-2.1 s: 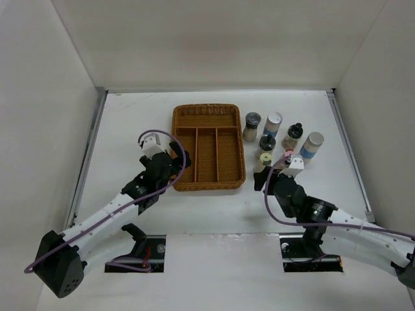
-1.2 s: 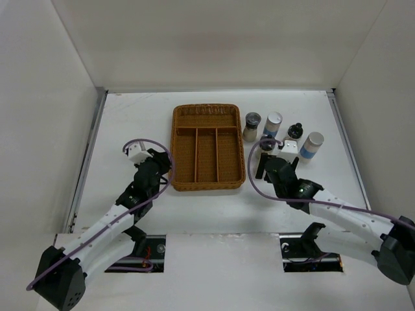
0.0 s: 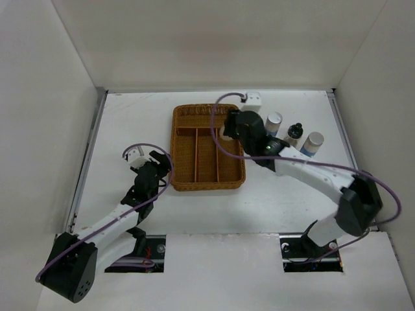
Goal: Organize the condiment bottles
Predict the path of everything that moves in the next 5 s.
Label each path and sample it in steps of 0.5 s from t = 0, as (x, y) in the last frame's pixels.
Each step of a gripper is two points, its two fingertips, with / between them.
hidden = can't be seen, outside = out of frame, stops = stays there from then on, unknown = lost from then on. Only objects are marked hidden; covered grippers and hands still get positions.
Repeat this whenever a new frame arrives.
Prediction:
yellow-capped bottle: (226, 130) hidden hidden (187, 117) stops
grinder with dark grey cap: hidden (251, 127) (251, 127) (251, 127) (251, 127) (251, 127) (251, 127) (249, 120) (233, 108) (210, 111) (206, 114)
robot's right gripper: (225, 121)/(238, 121) (185, 104)/(197, 102) (183, 113)/(194, 112) (185, 121)/(201, 120) (240, 98)/(246, 99) (244, 114)/(263, 116) (243, 116)/(261, 117) (245, 115)/(260, 116) (226, 87)/(242, 87) (204, 105)/(219, 104) (197, 108)/(214, 106)

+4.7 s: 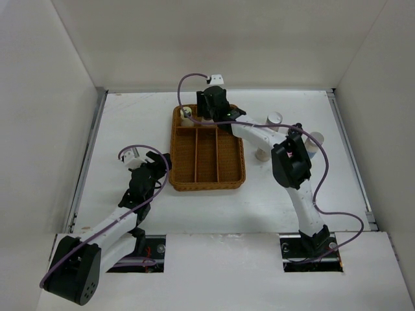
silver-lidded bottle with blue label: (272, 126) (272, 126) (272, 126) (272, 126) (272, 126) (245, 112) (228, 108) (225, 113) stops
black-capped jar of white spice: (265, 148) (265, 148) (265, 148) (265, 148) (265, 148) (265, 148) (265, 148) (265, 148) (265, 148) (265, 148) (248, 139)
robot's right gripper: (200, 107)/(214, 106) (202, 110)/(220, 108) (269, 100)/(288, 106) (267, 114)/(285, 119) (269, 117)/(283, 120) (245, 89)/(260, 91) (223, 103)/(237, 104) (219, 104)/(237, 104) (257, 122)/(264, 123) (259, 138)/(277, 142) (254, 138)/(269, 139)

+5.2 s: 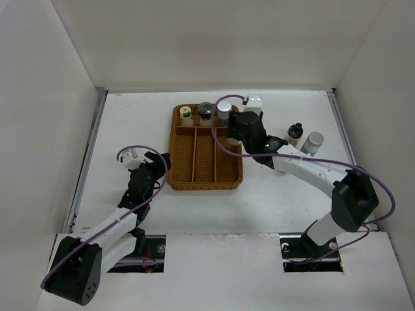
black-capped jar of white spice: (235, 133) (182, 137) (185, 141) stops
pink-capped bottle: (286, 162) hidden hidden hidden (286, 162) (286, 162) (286, 162) hidden (248, 139) (208, 138) (206, 141)
robot's right gripper: (230, 125)/(246, 125) (175, 132)/(189, 128) (177, 136)/(193, 131) (225, 121)/(230, 120) (278, 143)/(296, 149) (284, 144)/(299, 150) (285, 148)/(301, 155) (284, 151)/(295, 155) (244, 130)/(256, 132) (199, 131)/(211, 129) (200, 136)/(213, 134)

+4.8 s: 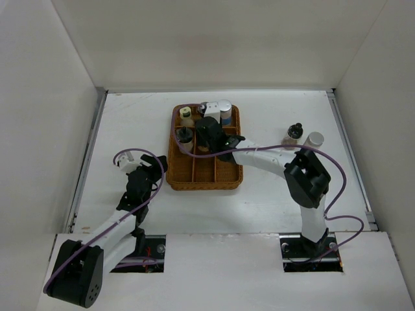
silver-lidded bottle with blue label: (311, 147) (311, 147) hidden (311, 147) (308, 150) (282, 146) (247, 139) (226, 135) stops
black-capped jar of brown spice: (292, 136) (292, 136) (292, 136) (292, 136) (292, 136) hidden hidden (292, 136) (292, 136) (292, 136) (281, 134)
robot's right gripper: (200, 134)/(211, 133) (199, 135)/(216, 133) (289, 117)/(302, 123) (308, 130)/(327, 142) (307, 138)/(320, 146) (282, 139)/(298, 144) (220, 122)/(235, 121) (218, 129)/(233, 127) (231, 116)/(249, 116) (292, 116)/(310, 124) (288, 128)/(302, 134)

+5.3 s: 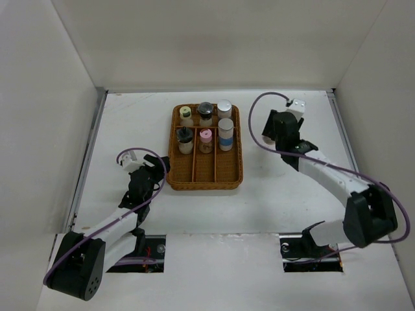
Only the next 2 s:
black-capped jar of brown spice: (272, 132) (235, 149) (229, 158) stops
robot's left gripper: (156, 165)/(167, 157) (154, 164)/(165, 156) (152, 165)/(164, 156) (149, 159)/(162, 149) (155, 159)/(169, 149)
robot's right gripper: (270, 125)/(285, 129) (224, 149)/(240, 147) (219, 152)/(240, 148) (253, 144)/(273, 149) (251, 148)/(270, 153)

